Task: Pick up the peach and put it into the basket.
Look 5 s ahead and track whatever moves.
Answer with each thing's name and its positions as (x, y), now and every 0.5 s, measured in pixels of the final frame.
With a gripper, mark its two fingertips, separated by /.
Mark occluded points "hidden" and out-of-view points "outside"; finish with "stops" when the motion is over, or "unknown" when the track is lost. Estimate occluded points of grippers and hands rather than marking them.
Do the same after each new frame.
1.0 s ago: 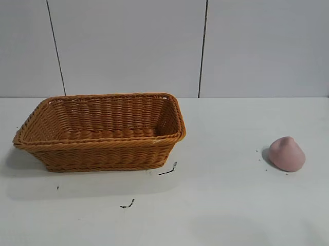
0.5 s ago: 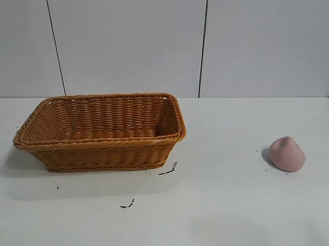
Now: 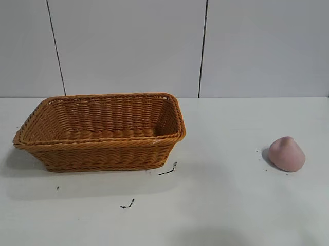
pink peach: (286, 154) (286, 154) (286, 154) (286, 154) (286, 154) (292, 131) (256, 53) (188, 64) (143, 106) (122, 131) (120, 132)
black robot gripper: outside outside (285, 122)/(328, 125) (268, 148)/(318, 151) (269, 155)/(314, 157) (289, 132)/(300, 126) (253, 55)/(264, 49) (186, 66)/(196, 60) (141, 110)/(149, 103) (108, 119)/(143, 113) (114, 50)/(159, 48)

